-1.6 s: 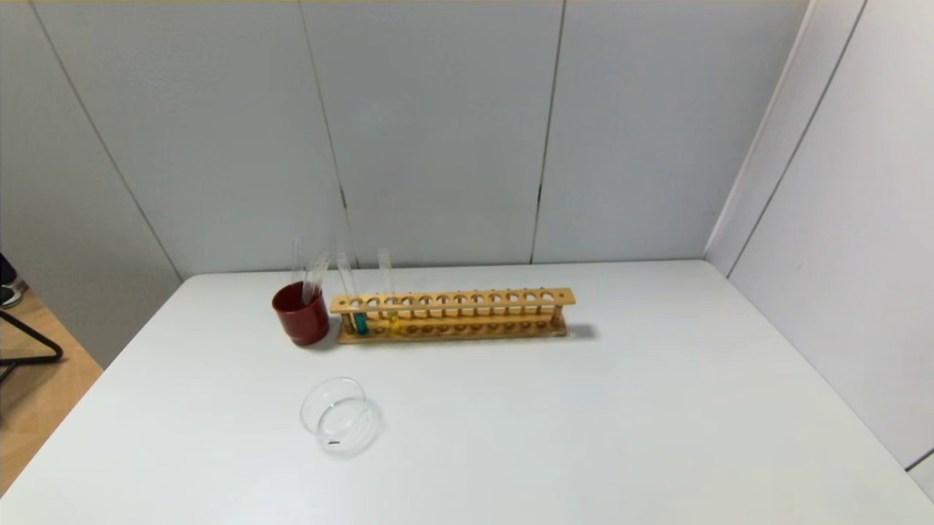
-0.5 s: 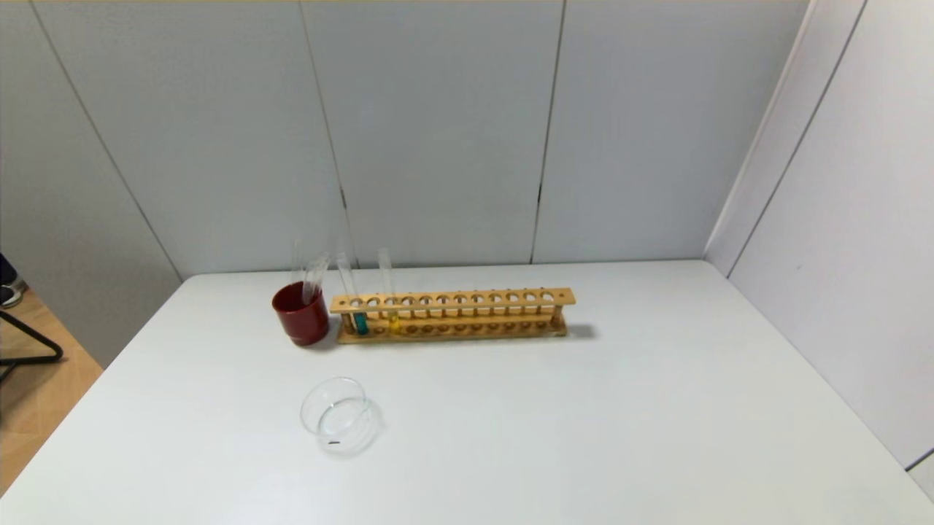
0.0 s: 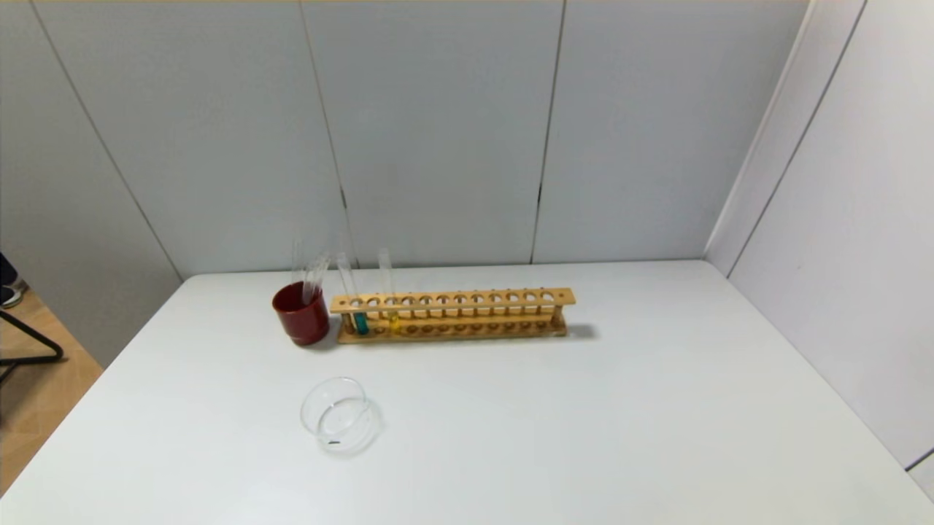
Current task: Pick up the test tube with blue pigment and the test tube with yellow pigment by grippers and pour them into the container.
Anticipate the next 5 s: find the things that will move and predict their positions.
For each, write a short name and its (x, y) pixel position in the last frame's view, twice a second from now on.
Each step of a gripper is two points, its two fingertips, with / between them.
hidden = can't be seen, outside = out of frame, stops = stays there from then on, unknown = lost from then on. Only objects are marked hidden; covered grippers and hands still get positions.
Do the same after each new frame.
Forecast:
robot's left gripper: outside (25, 250)/(126, 259) (217, 251)/(285, 262) (286, 288)/(342, 302) (308, 301)/(360, 312) (317, 292)/(368, 301) (327, 284)/(376, 292) (331, 282)/(379, 289) (329, 279)/(378, 286) (332, 280)/(375, 286) (350, 282)/(359, 283)

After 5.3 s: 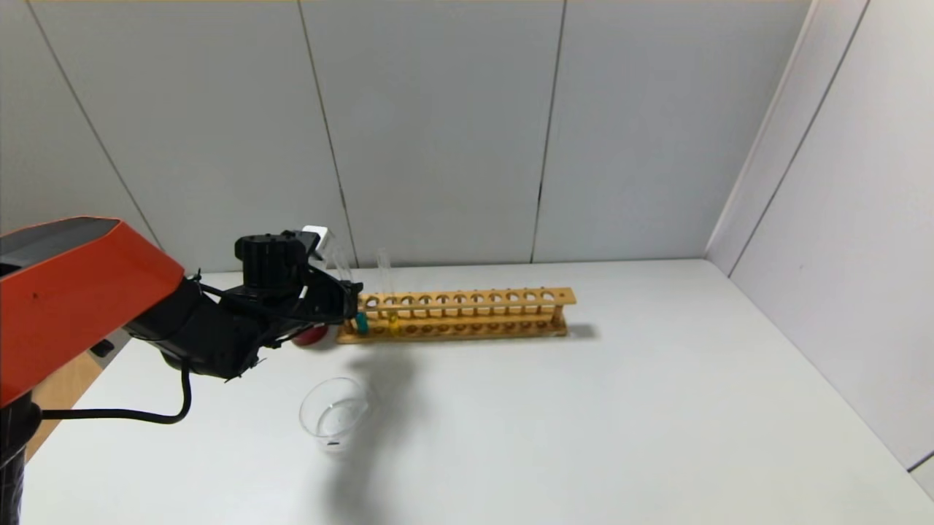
test tube with blue pigment: (353, 293) (348, 277) (344, 250) (324, 223) (301, 224) (272, 233) (229, 274) (213, 306) (202, 335) (193, 361) (220, 331)
robot's left gripper: (351, 280)/(358, 281) (347, 261)/(354, 262) (342, 237)/(350, 239) (328, 209)/(337, 211) (301, 207)/(311, 210) (277, 218)/(288, 223) (241, 254)/(251, 263) (189, 279)/(197, 292) (197, 313)/(201, 328) (206, 344)/(209, 359) (236, 319)/(239, 332)

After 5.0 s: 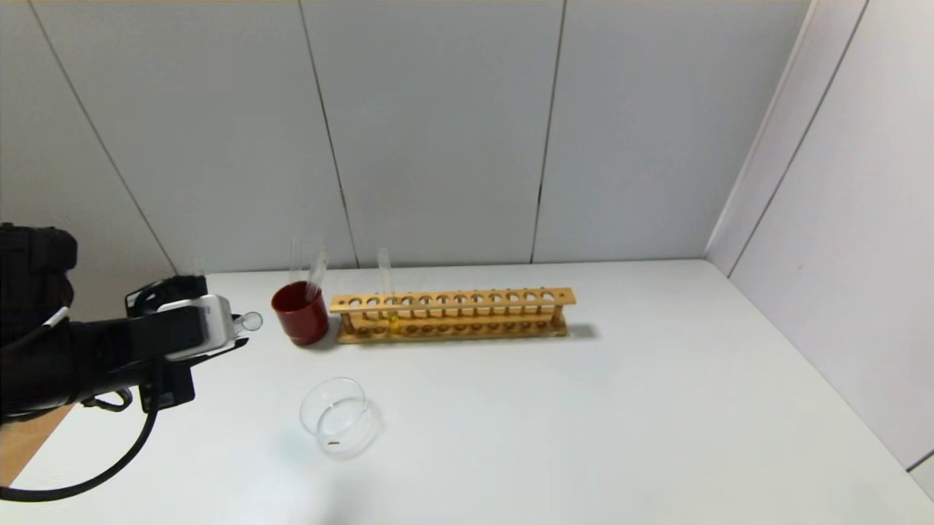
test tube with blue pigment: (220, 331) (236, 326) (243, 325) (248, 327) (255, 336) (260, 341) (267, 344) (276, 341) (286, 335) stops
robot's left gripper: (236, 319)/(239, 332) (255, 306)/(258, 317) (258, 312)/(259, 323) (261, 313)/(261, 324) (270, 320)/(269, 331) (265, 322)/(264, 333) (275, 330)/(273, 340) (285, 325)/(283, 334) (293, 329)/(290, 338) stops

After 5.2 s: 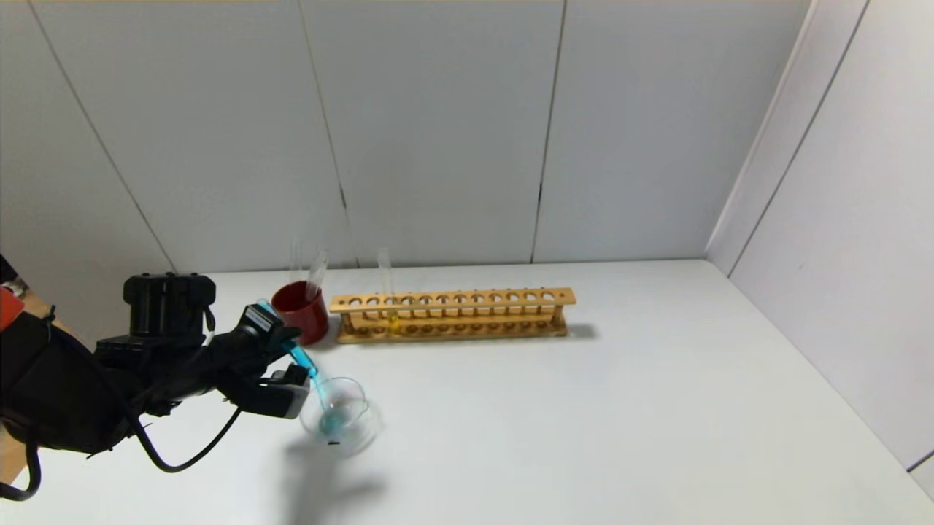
test tube with blue pigment: (289, 338) (295, 339) (297, 342) (296, 339) (295, 332) (295, 324) (299, 312) (297, 301) (287, 308) (277, 315) (266, 307)
robot's left gripper: (296, 331)/(293, 340) (305, 330)/(301, 339) (308, 333)/(303, 342) (307, 331)/(303, 339) (305, 330)/(300, 338) (305, 321)/(299, 328) (309, 300)/(303, 305) (308, 297)/(301, 302) (303, 291)/(296, 295) (305, 292)/(298, 296) (273, 302)/(271, 312)

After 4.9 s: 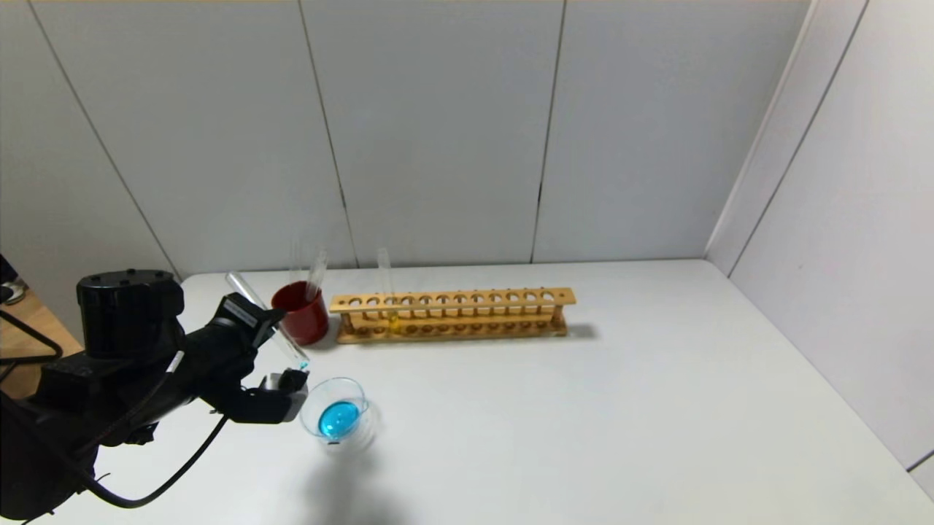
test tube with blue pigment: (270, 321) (253, 267) (248, 234) (260, 234) (275, 241) (281, 253) (279, 269) (280, 274) (294, 283) (299, 287) (301, 287)
robot's left gripper: (280, 313)/(275, 321) (264, 241)/(270, 251) (242, 226)/(253, 231) (247, 230)/(258, 233) (271, 226)/(281, 227) (277, 231)/(286, 232) (273, 248)/(282, 248) (272, 254)/(281, 254) (259, 256)/(293, 256) (237, 224)/(299, 225) (233, 202)/(305, 210)

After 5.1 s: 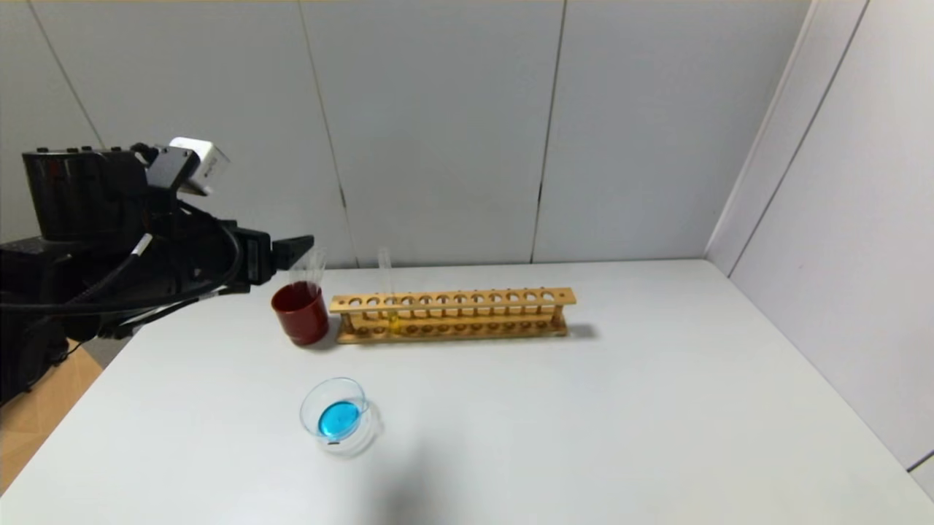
test tube with yellow pigment: (390, 292) (390, 292) (390, 292) (390, 292) (390, 292) (390, 292) (390, 292) (390, 292) (390, 288) (385, 267) (374, 245)
robot's left gripper: (234, 214)/(306, 225) (265, 300)/(333, 314) (291, 309)/(355, 325) (315, 300)/(376, 316) (343, 287)/(398, 300) (360, 280)/(411, 293) (365, 274)/(416, 285) (371, 276)/(413, 285) (389, 280)/(397, 282) (386, 252)/(394, 254) (380, 220)/(389, 222)

